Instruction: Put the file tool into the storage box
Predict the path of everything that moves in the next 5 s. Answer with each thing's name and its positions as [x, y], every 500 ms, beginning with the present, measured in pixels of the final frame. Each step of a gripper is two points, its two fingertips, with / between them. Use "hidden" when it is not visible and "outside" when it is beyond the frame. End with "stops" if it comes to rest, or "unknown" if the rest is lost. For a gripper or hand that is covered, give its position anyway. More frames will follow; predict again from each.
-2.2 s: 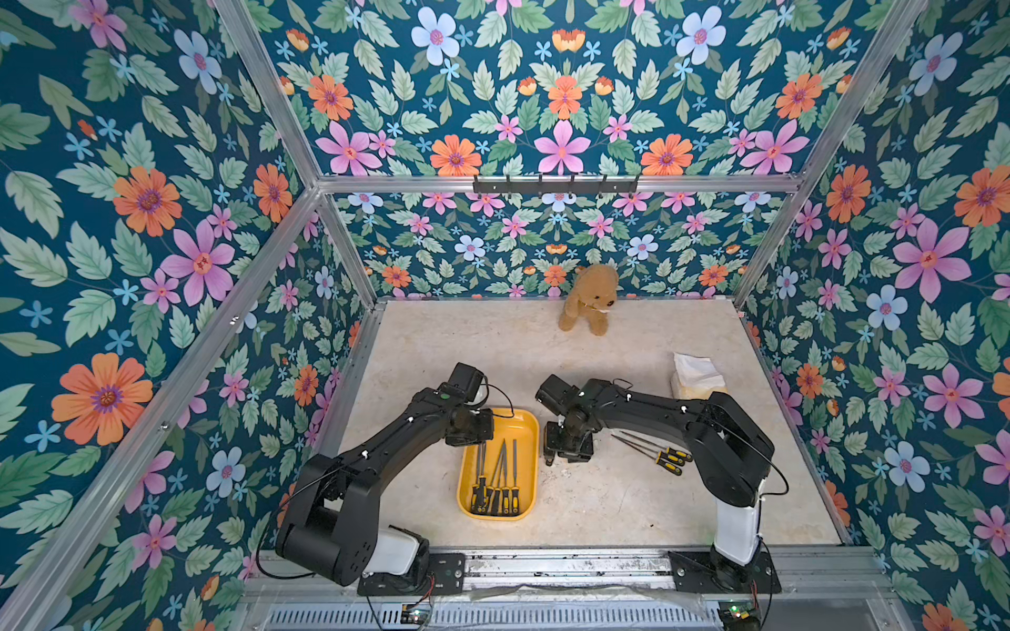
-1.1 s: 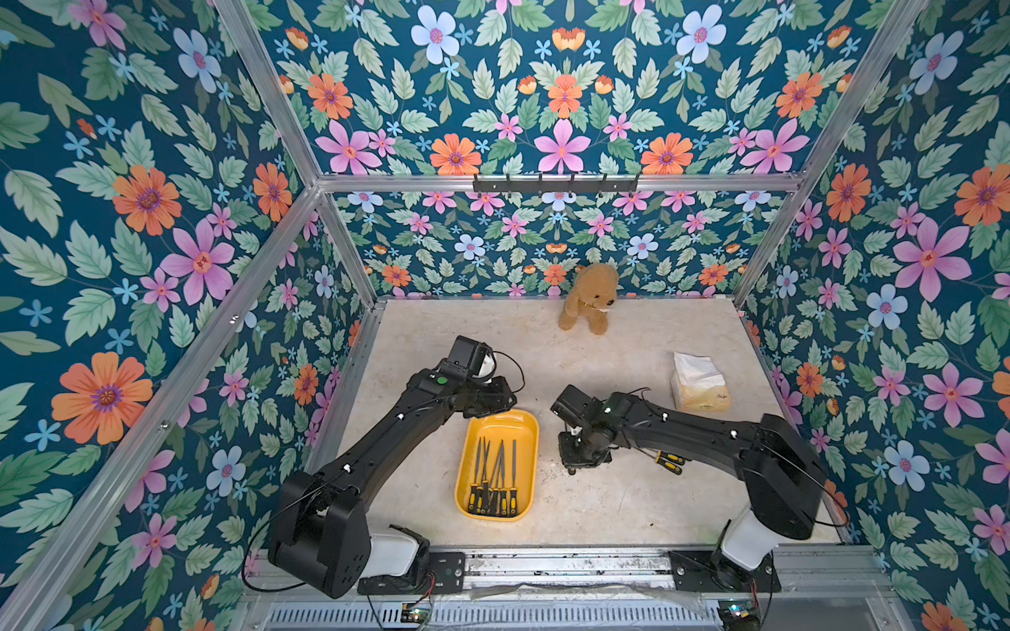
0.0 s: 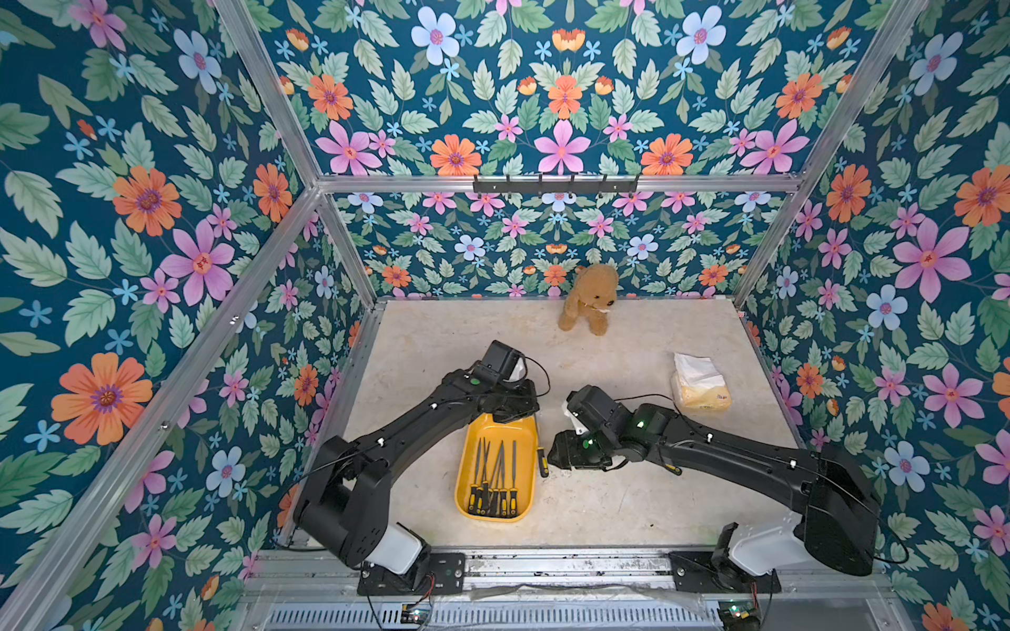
file with black and yellow handle: [540, 442] [500, 456] [498, 474] stops
file with black and yellow handle: hidden [656, 445] [656, 445] [658, 443] [665, 435] [671, 435] [666, 431] [629, 410] [550, 422] [544, 426] [535, 435]
left gripper: [535, 412]/[538, 409] [496, 426]/[501, 424] [497, 443]/[503, 441] [496, 441]/[507, 436] [495, 437]/[506, 433] [494, 440]/[505, 436] [497, 439]/[507, 433] [516, 418]/[526, 407] [534, 409]/[540, 398] [535, 407]/[541, 398] [531, 413]/[535, 409]
right gripper: [548, 457]/[557, 469] [615, 434]/[628, 443] [653, 443]/[670, 452] [666, 433]/[683, 445] [665, 450]/[677, 458] [668, 456]/[677, 460] [662, 452]/[671, 457] [623, 436]/[629, 443] [545, 446]/[550, 452] [540, 449]/[544, 456] [530, 456]/[536, 463]

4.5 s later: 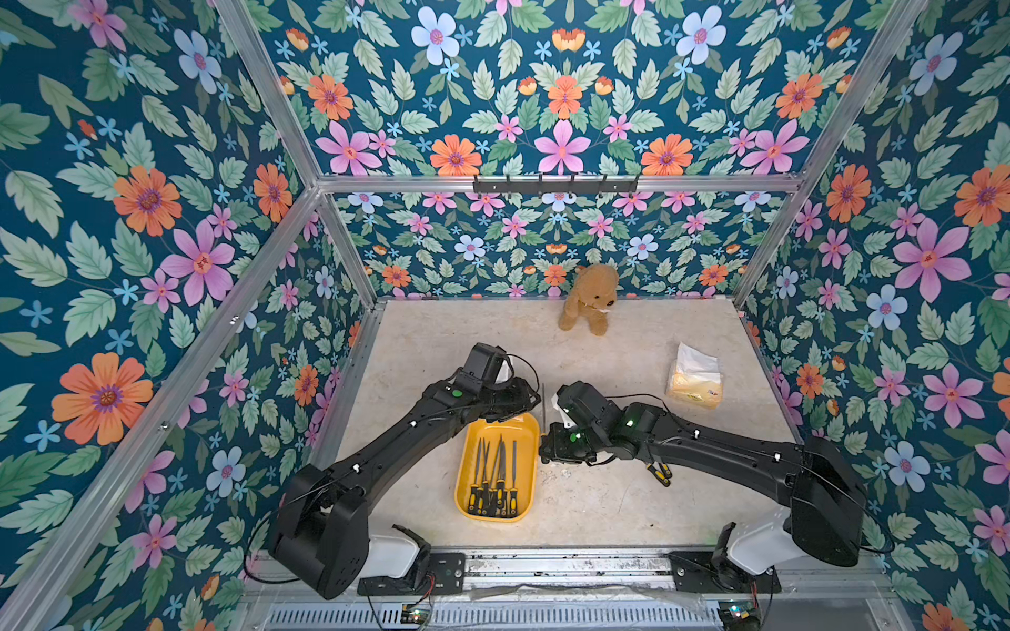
file with black and yellow handle: [544, 426] [534, 435] [518, 453] [513, 471] [511, 478] stops
file with black and yellow handle: [642, 457] [642, 457] [642, 457] [642, 457] [642, 457] [642, 457] [640, 457] [633, 457] [609, 456] [567, 456] [551, 459]
left gripper: [535, 407]/[541, 398] [531, 414]/[535, 409] [518, 429]/[522, 427] [513, 451]/[518, 449] [511, 459]/[519, 455] [510, 454]/[521, 449] [510, 439]/[521, 434] [508, 438]/[519, 433] [515, 432]/[525, 425] [536, 422]/[544, 411] [542, 421]/[549, 411]
right gripper: [540, 450]/[544, 456] [529, 456]/[535, 464] [565, 427]/[575, 436] [635, 448]/[650, 459] [648, 471]/[666, 481] [648, 469]/[662, 476] [644, 472]/[654, 477] [629, 477]/[638, 480] [605, 479]/[614, 483] [564, 482]/[571, 486] [547, 484]/[554, 488]

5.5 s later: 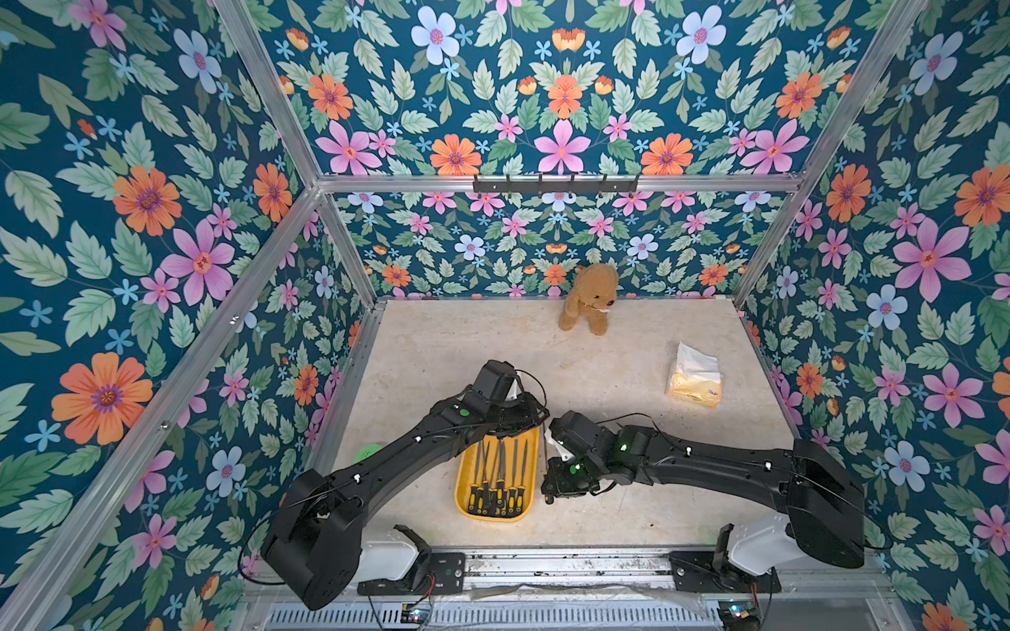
file with black and yellow handle: [546, 464] [540, 465] [520, 461] [501, 473] [498, 482] stops
file with black and yellow handle: hidden hidden hidden [650, 446] [650, 446] [652, 446] [654, 444] [641, 438] [572, 436] [535, 440] [519, 442]
left gripper: [541, 421]/[548, 413] [533, 432]/[538, 429] [515, 430]/[520, 428] [500, 446]/[506, 444] [499, 455]/[508, 452] [501, 451]/[512, 446] [503, 444]/[514, 438] [506, 440]/[517, 434] [523, 419]/[532, 409] [529, 415]/[535, 405] [514, 410]/[519, 407]
right gripper: [543, 486]/[549, 491] [537, 486]/[544, 492] [579, 462]/[590, 471] [663, 433]/[678, 443] [664, 438]/[680, 449] [656, 452]/[669, 461] [649, 462]/[659, 466] [634, 456]/[643, 461] [570, 458]/[578, 463] [534, 460]/[541, 467] [523, 453]/[532, 464]

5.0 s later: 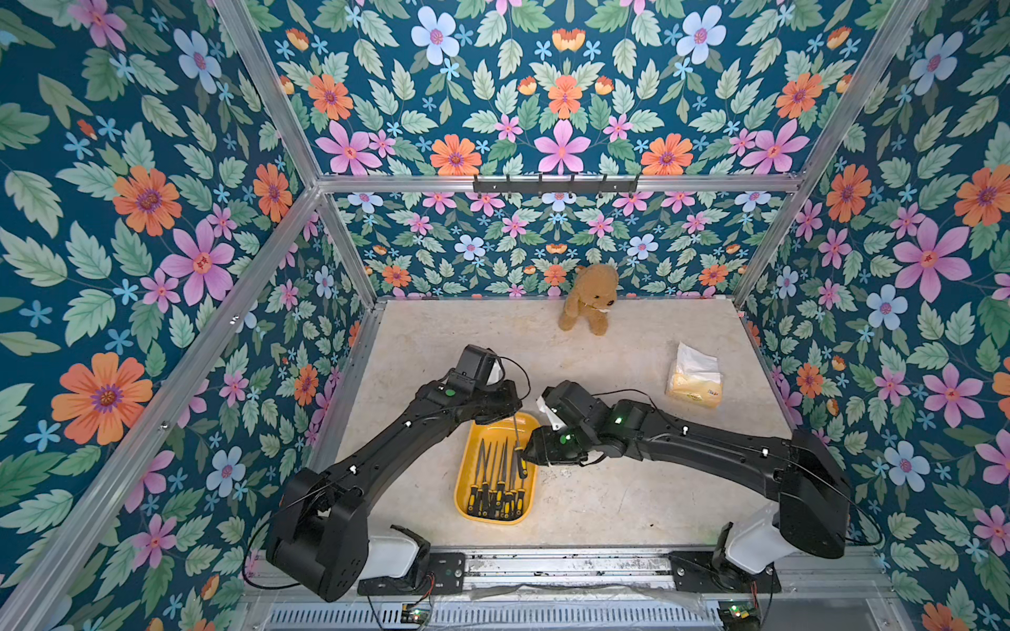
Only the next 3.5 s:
file with black and yellow handle: [518, 442] [511, 462] [509, 478] stops
left gripper: [513, 410]/[518, 407] [511, 429]/[516, 428] [513, 447]/[519, 445] [512, 446]/[522, 441] [483, 389]/[493, 378] [423, 387]/[435, 377] [417, 408]/[431, 395] [422, 405]/[438, 387]
right gripper: [522, 453]/[532, 464] [567, 435]/[576, 445] [571, 445]/[582, 455] [578, 440]/[589, 450] [626, 409]/[638, 422] [675, 411]/[688, 422] [684, 413]/[698, 412] [693, 404]/[707, 388]

